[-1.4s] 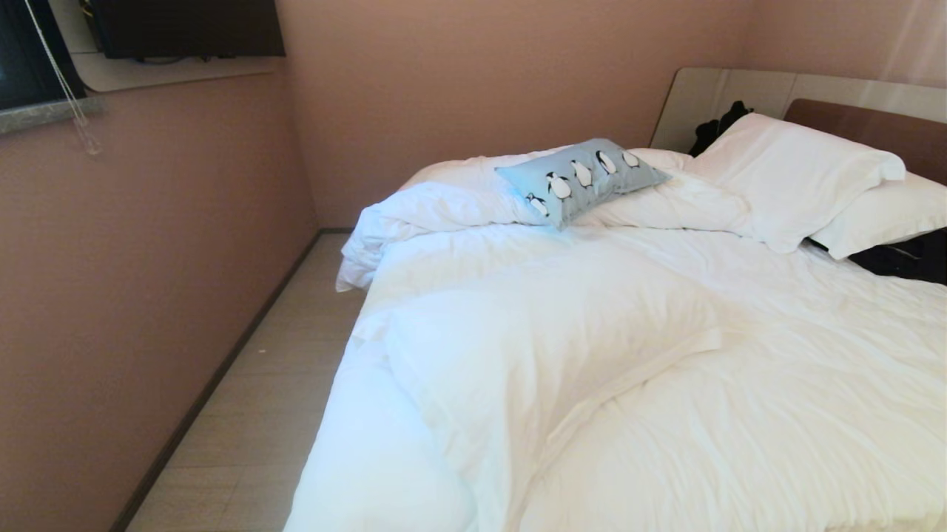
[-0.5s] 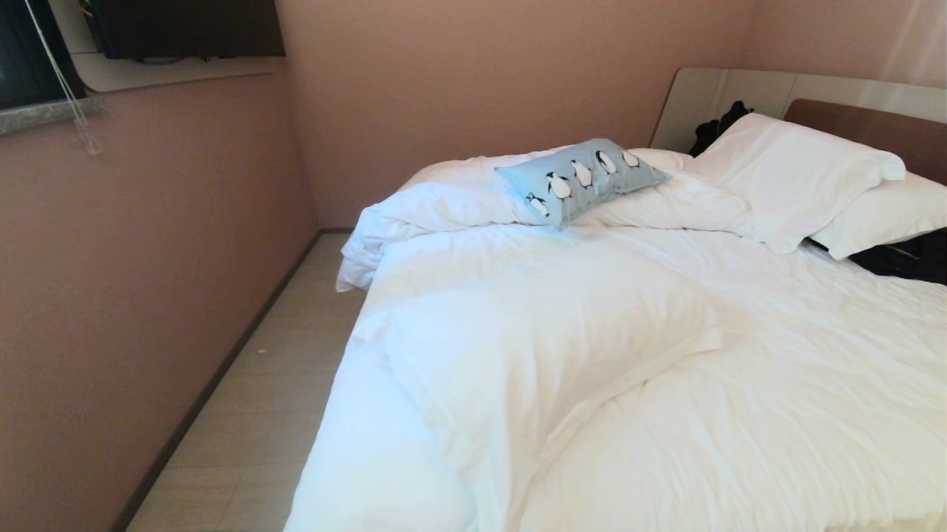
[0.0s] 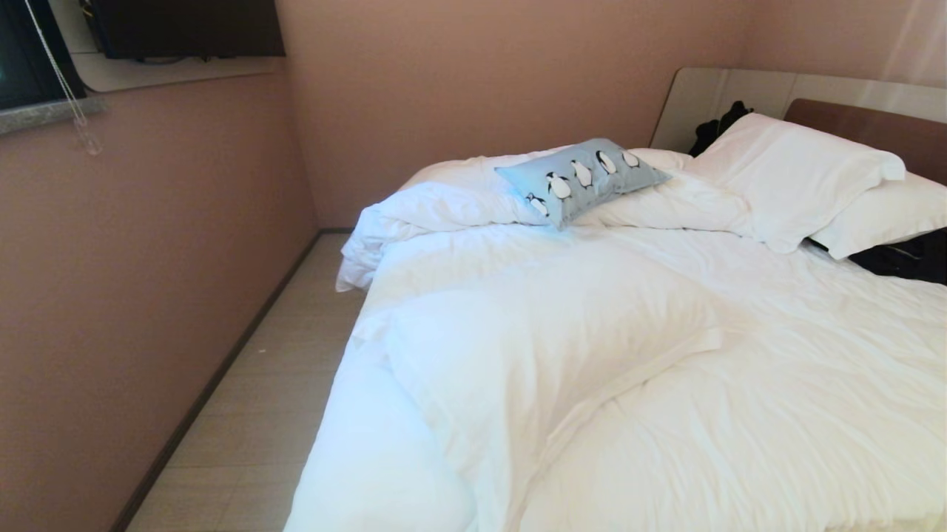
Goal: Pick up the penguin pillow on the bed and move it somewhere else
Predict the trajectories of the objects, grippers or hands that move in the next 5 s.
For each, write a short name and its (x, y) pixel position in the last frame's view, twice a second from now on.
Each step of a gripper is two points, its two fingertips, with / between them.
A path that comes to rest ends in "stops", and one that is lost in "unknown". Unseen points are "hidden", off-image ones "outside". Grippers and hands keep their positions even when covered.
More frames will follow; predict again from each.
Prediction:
robot's right gripper: outside outside outside outside (747, 230)/(747, 231) (636, 285)/(636, 285) (581, 296)/(581, 296) (575, 293)/(575, 293) (563, 298)/(563, 298) (550, 346)/(550, 346) (601, 352)/(602, 352)

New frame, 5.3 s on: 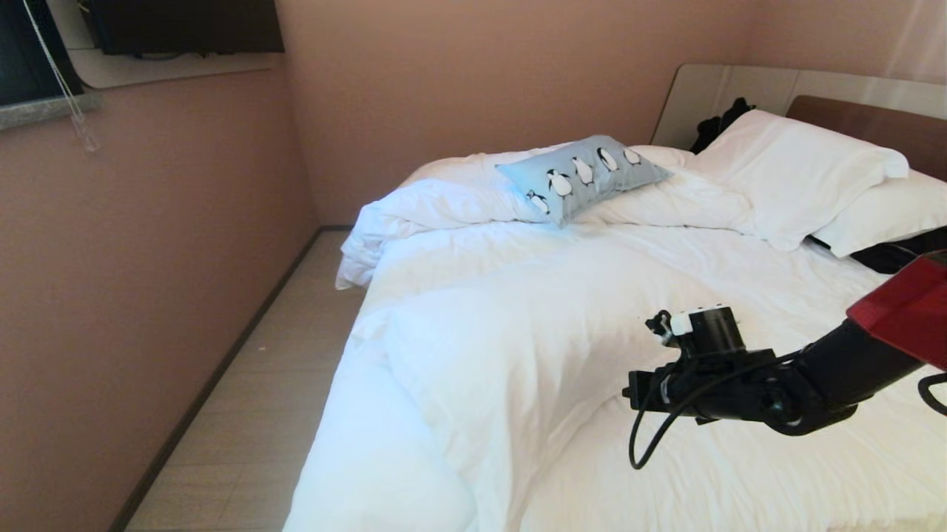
robot's right gripper: (628, 374)/(628, 374) (631, 372)/(643, 369) (630, 375)/(664, 363) (635, 376)/(677, 355) (633, 372)/(675, 345) (622, 363)/(666, 337) (622, 370)/(665, 342) (615, 351)/(659, 327) (613, 339)/(659, 320) (615, 345)/(666, 325) (609, 304)/(665, 292)

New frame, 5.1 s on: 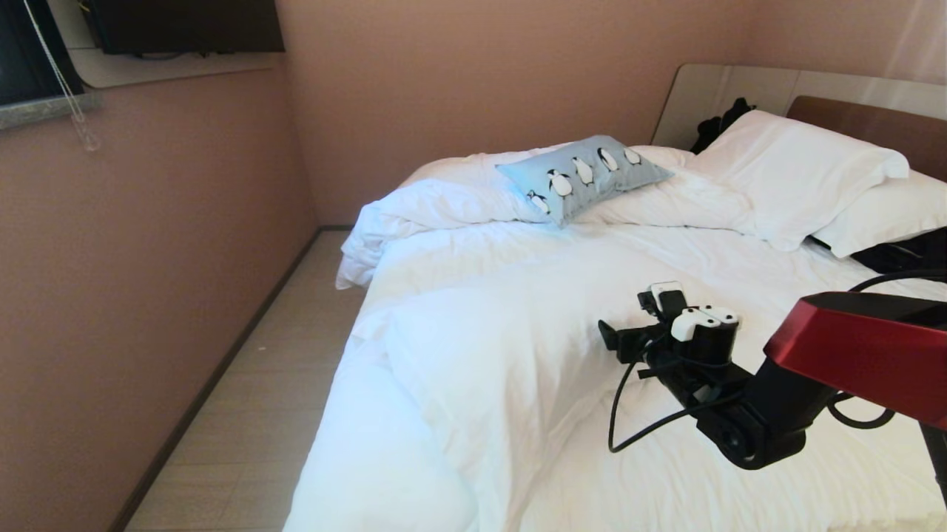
robot's right gripper: (604, 305)/(659, 296) (602, 374)/(654, 378) (607, 346)/(652, 369) (613, 332)/(650, 371) (622, 320)/(656, 365) (616, 303)/(645, 347) (605, 294)/(634, 336) (586, 303)/(619, 340) (584, 319)/(624, 351) (586, 328)/(627, 359) (598, 337)/(617, 351)

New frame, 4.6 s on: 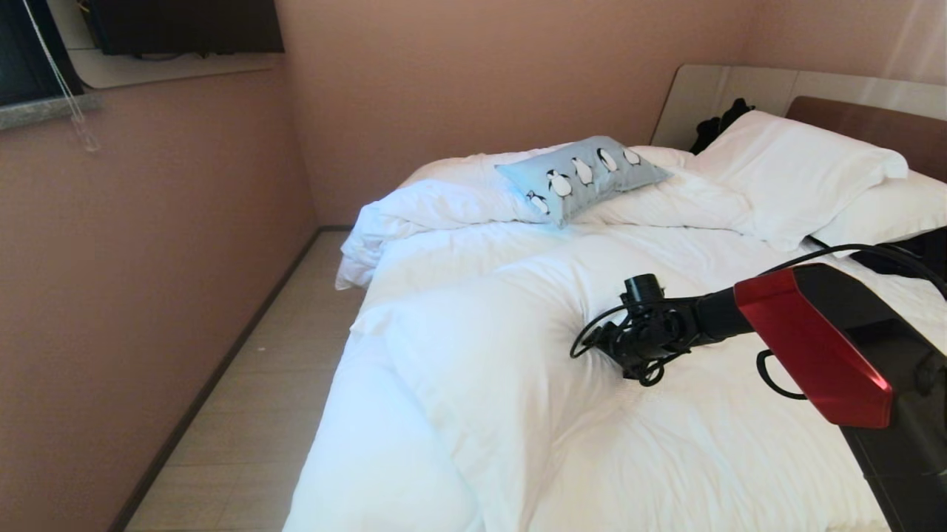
white pillow: (524, 353) (527, 354) (530, 354) (536, 354) stops
robot's right gripper: (588, 331)/(625, 358) (601, 339)/(613, 348) (613, 328)/(617, 331) (626, 297)/(626, 298) (648, 260)/(648, 260) (650, 263)/(650, 263) (644, 330)/(644, 330) (638, 347)/(644, 350) (638, 363)/(673, 377) (627, 380)/(675, 387) (623, 368)/(674, 378)

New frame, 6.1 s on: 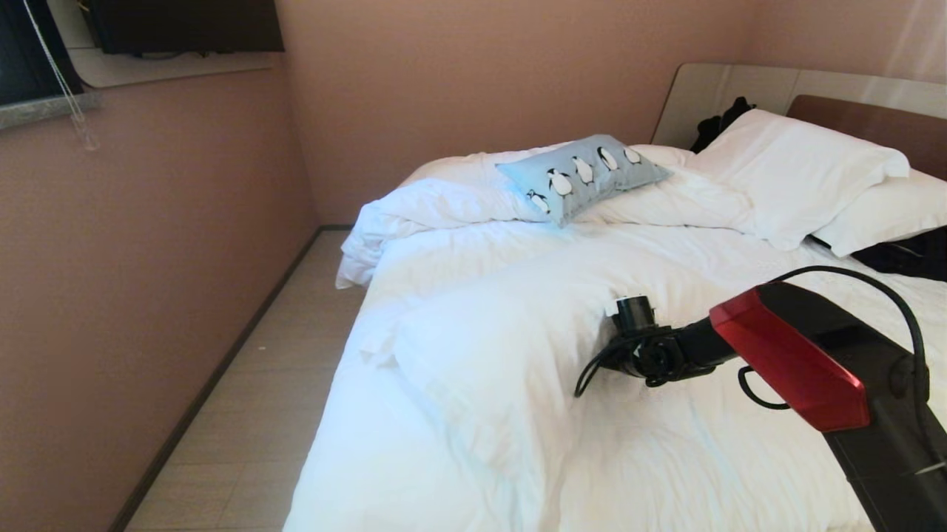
white pillow: (533, 346) (523, 334) (518, 328) (515, 320) (515, 316) (515, 315) (515, 318) (510, 321) (504, 321) stops
robot's right gripper: (596, 330)/(645, 342) (578, 312)/(622, 335) (565, 304)/(604, 336) (559, 289)/(595, 324) (560, 278)/(594, 314) (560, 272)/(594, 309) (558, 275)/(591, 312) (545, 286)/(579, 322) (521, 291)/(557, 321) (517, 298)/(554, 323) (520, 308)/(545, 325)

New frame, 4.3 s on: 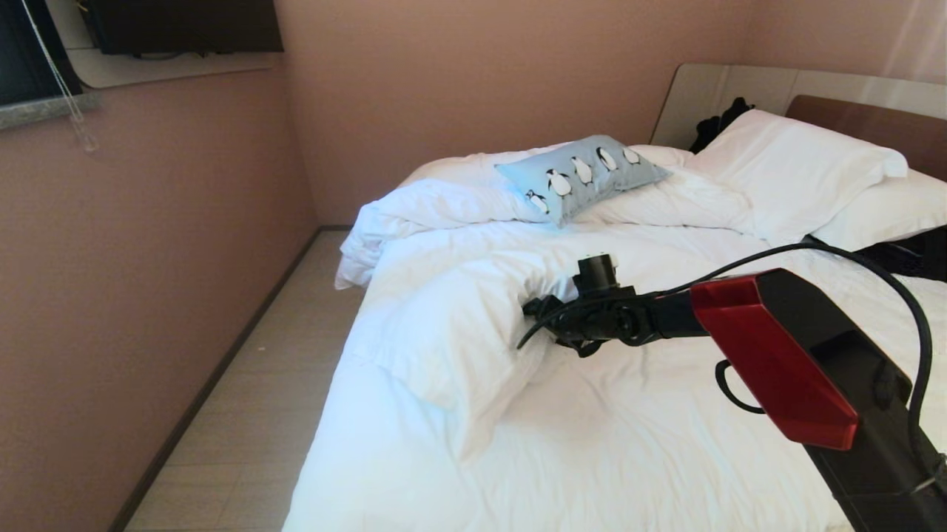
white pillow: (502, 321) (500, 325) (505, 322) (510, 318) (522, 321) (534, 327) (539, 338) (544, 349) stops
robot's right gripper: (518, 294)/(555, 321) (515, 302)/(553, 327) (527, 314)/(536, 320) (539, 294)/(539, 294) (576, 243)/(577, 243) (617, 198)/(618, 198) (620, 214)/(620, 215) (638, 304)/(638, 304) (669, 388)/(670, 388) (659, 357)/(672, 369) (650, 353)/(684, 379)

